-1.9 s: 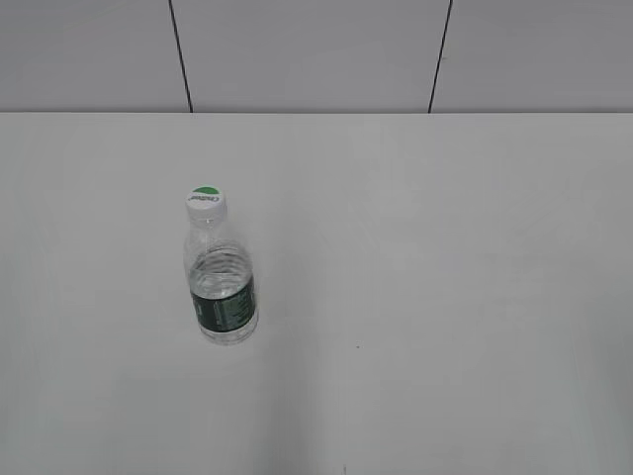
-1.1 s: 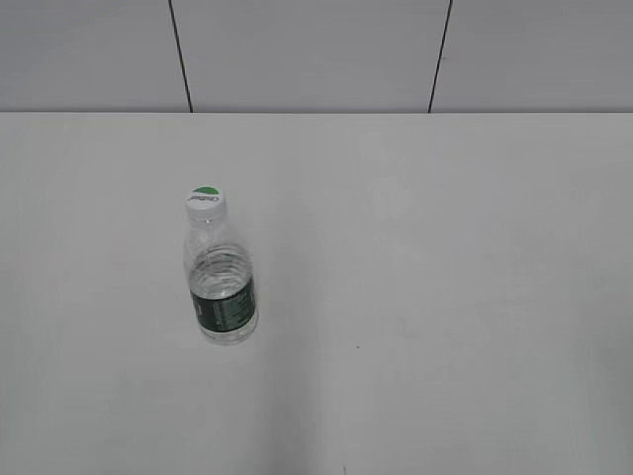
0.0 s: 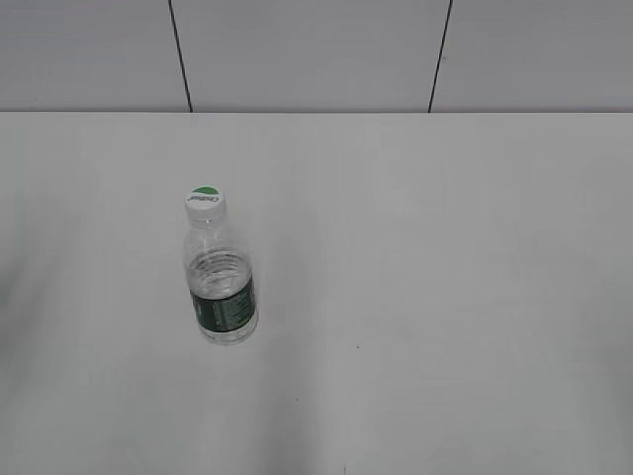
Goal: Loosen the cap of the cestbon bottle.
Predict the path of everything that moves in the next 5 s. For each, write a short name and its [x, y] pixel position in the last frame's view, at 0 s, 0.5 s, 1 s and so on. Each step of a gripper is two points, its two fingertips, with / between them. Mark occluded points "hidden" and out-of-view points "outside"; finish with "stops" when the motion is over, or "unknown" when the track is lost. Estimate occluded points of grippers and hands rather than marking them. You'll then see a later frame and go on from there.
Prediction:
clear water bottle with green label: [221, 274] [221, 274] [221, 274] [221, 274] [221, 274] [221, 274] [221, 274] [221, 274] [222, 277] [226, 281] [287, 238]
white and green bottle cap: [206, 203] [206, 203] [206, 203] [206, 203] [206, 203] [206, 203] [206, 203] [206, 203] [207, 204] [209, 205] [281, 164]
robot's left gripper: outside outside [84, 279]/[109, 295] [165, 300]/[202, 338] [183, 255]/[213, 291] [224, 267]/[246, 303] [227, 263]/[244, 302] [236, 278]/[250, 315] [242, 277]/[253, 308] [246, 283]/[254, 309] [303, 235]/[310, 263]

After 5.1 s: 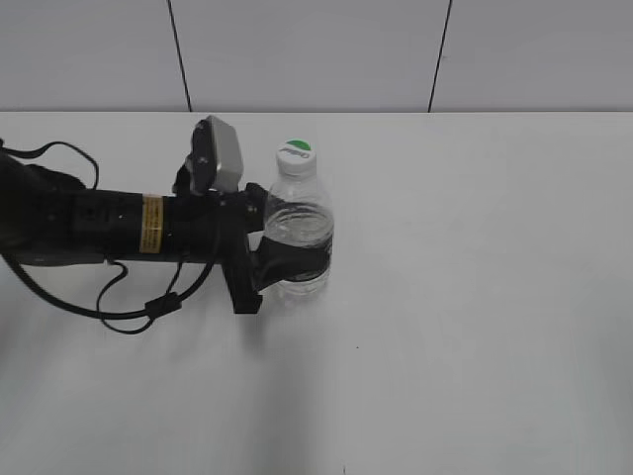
clear water bottle with green label: [299, 229] [316, 215] [323, 220] [324, 224] stops
white and green bottle cap: [296, 156] [317, 147] [323, 153] [324, 158] stops
robot's left gripper: [318, 229]/[325, 258] [341, 202]/[352, 226] [343, 227]/[354, 250] [344, 230]/[354, 253] stops
robot's right gripper: outside outside outside outside [616, 37]/outside [405, 69]/[461, 83] [347, 102]/[405, 112] [292, 127]/[349, 133] [300, 153]/[354, 155] [302, 154]/[347, 156] [302, 172]/[346, 175]

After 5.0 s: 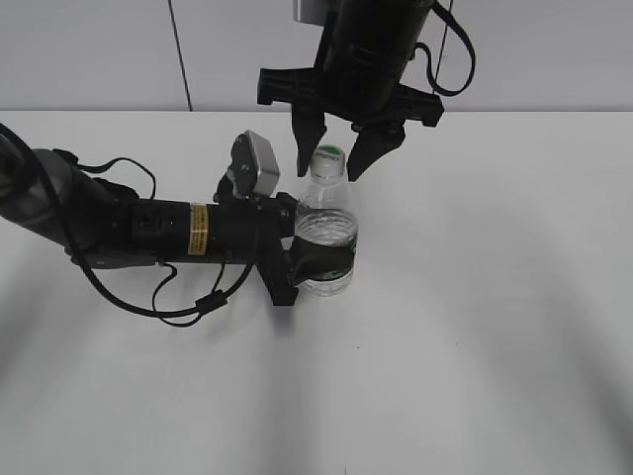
white and green bottle cap: [326, 161] [326, 161] [326, 161] [326, 161] [326, 161] [326, 162] [326, 162] [326, 163] [327, 163] [327, 143] [373, 98]
robot's left gripper: [346, 233]/[355, 257] [346, 233]/[355, 257] [346, 233]/[355, 257] [346, 233]/[354, 257] [346, 234]/[354, 258] [346, 238]/[354, 262] [346, 239]/[354, 264] [346, 242]/[353, 267] [347, 245]/[354, 269] stops
robot's right gripper: [302, 172]/[346, 175] [304, 156]/[343, 159] [304, 160]/[340, 162] [309, 162]/[340, 159] [317, 169]/[332, 151] [324, 173]/[324, 150] [327, 173]/[320, 149] [327, 176]/[314, 152] [330, 174]/[315, 150] [330, 158]/[314, 134] [338, 101]/[342, 76]

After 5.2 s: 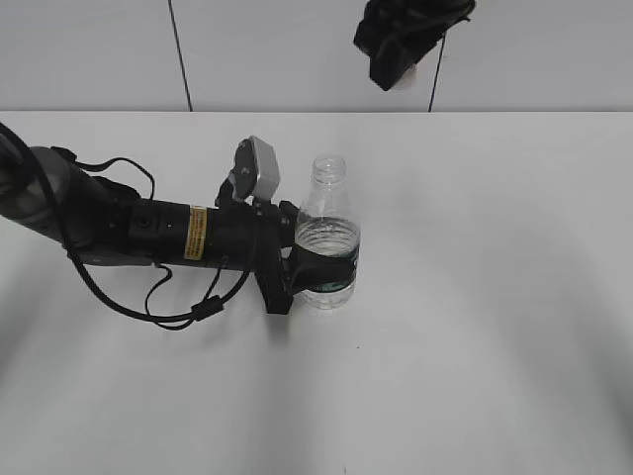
white and green bottle cap: [401, 74] [511, 129] [553, 219] [540, 247] [534, 267] stops
robot's left gripper: [348, 249]/[355, 272] [348, 249]/[354, 272] [348, 249]/[355, 272] [348, 249]/[355, 272] [348, 249]/[354, 273] [348, 249]/[355, 273] [347, 245]/[357, 276] [353, 172]/[365, 203] [312, 44]/[339, 68] [48, 19]/[104, 31] [17, 121]/[75, 123]
robot's right gripper: [386, 82]/[405, 63] [513, 139]/[540, 135] [533, 226]/[559, 224] [523, 259]/[548, 256] [517, 271]/[551, 267] [525, 225]/[562, 222] [547, 183]/[587, 180] [563, 168]/[606, 165] [572, 118]/[616, 115] [580, 108]/[625, 104] [600, 98]/outside

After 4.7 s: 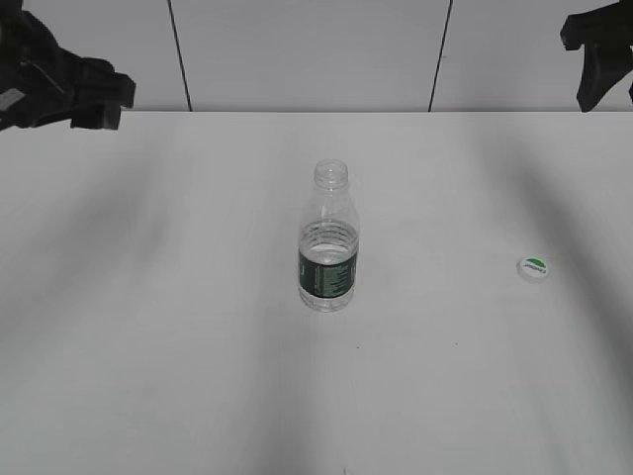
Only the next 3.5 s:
robot's left gripper: [53, 97]/[108, 103] outside/[12, 139] outside outside outside stops
robot's right gripper: [586, 108]/[631, 102] outside outside outside stops

